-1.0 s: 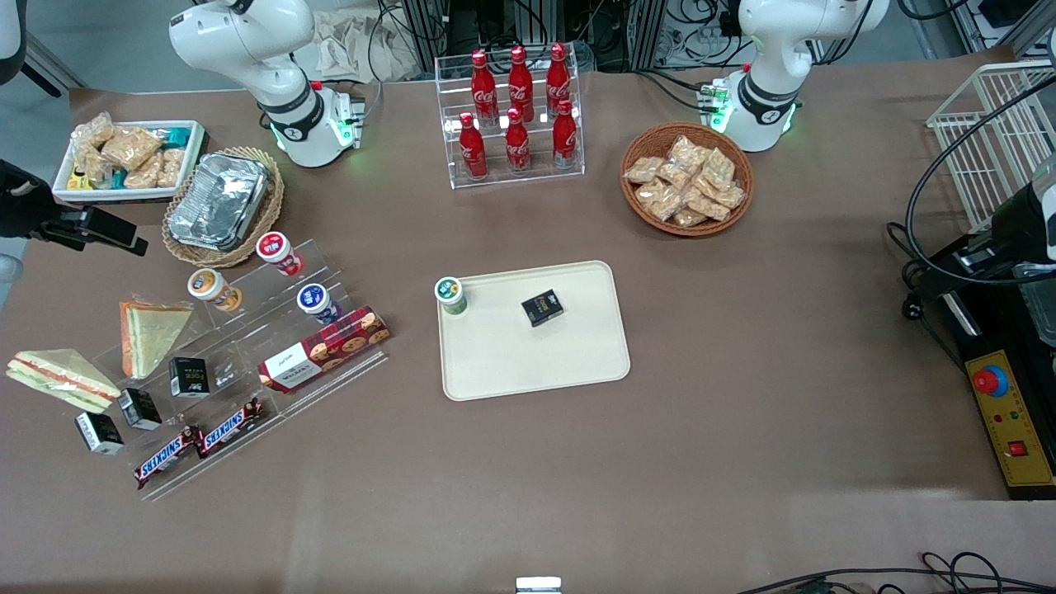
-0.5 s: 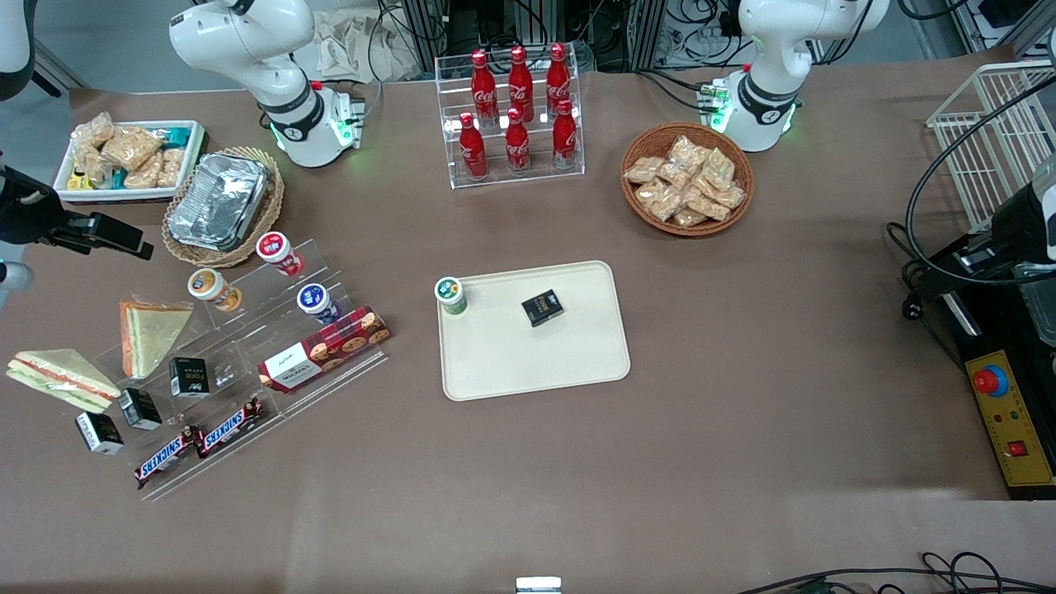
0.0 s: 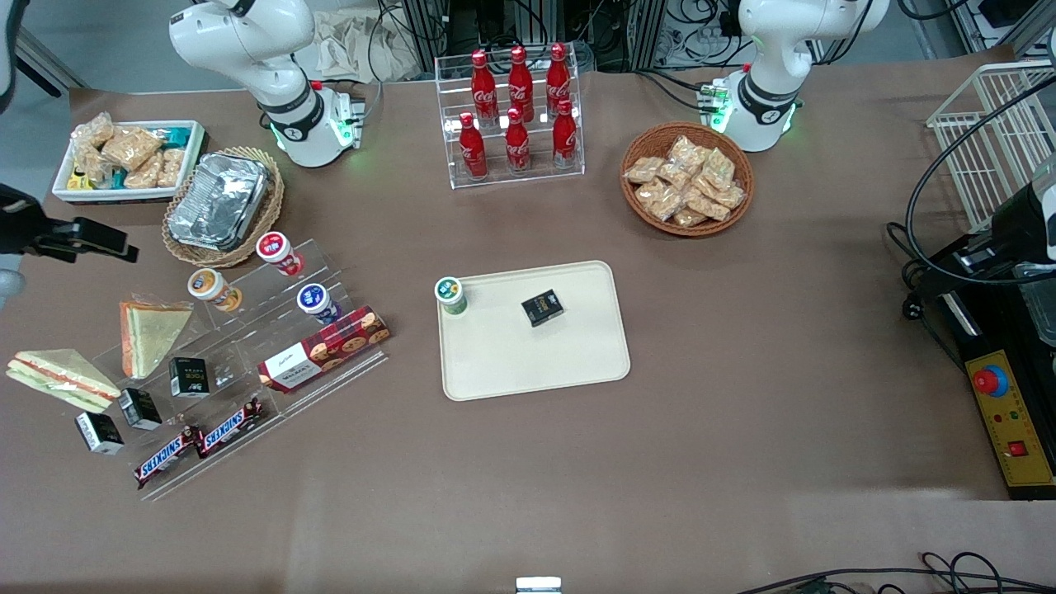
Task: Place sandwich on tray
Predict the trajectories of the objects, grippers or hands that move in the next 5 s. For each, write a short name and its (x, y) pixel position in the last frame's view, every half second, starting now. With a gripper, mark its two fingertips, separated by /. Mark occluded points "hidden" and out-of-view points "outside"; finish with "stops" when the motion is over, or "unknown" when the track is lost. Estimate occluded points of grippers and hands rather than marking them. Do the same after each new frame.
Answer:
wrapped triangular sandwich: (63, 378) (63, 378) (63, 378) (63, 378) (63, 378) (62, 376) (59, 368) (56, 360) (68, 353) (184, 349) (301, 348)
gripper: (81, 256)/(136, 256) (16, 284)/(74, 272) outside/(56, 303) (15, 370)/(66, 333) (12, 386)/(62, 347) (23, 390)/(70, 353) (40, 392)/(79, 359) (46, 385)/(66, 368) (43, 352)/(53, 342) (122, 359)/(130, 346) (276, 359)/(277, 346)

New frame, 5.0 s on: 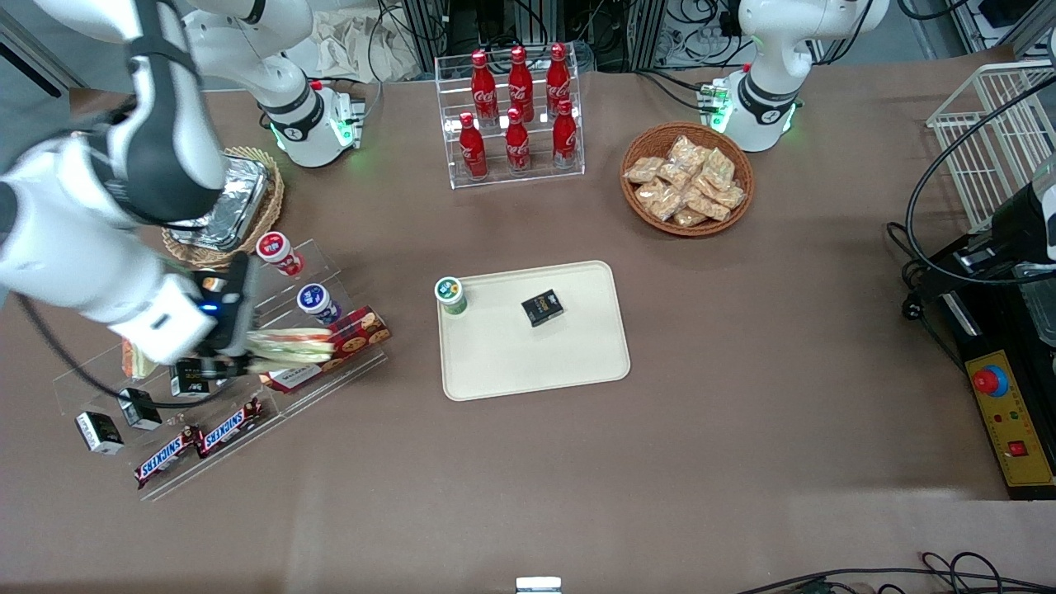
wrapped triangular sandwich: (289, 346) (420, 359) (494, 374) (504, 375) (511, 375) stops
gripper: (263, 358)/(266, 345) (401, 373)/(400, 362) (487, 384)/(484, 375) (501, 380)/(498, 371) (505, 379)/(502, 370) (505, 378)/(504, 367) (503, 383)/(506, 344) (443, 360)/(467, 318) (312, 369)/(358, 334) (189, 344)/(249, 315) (74, 328)/(140, 310)

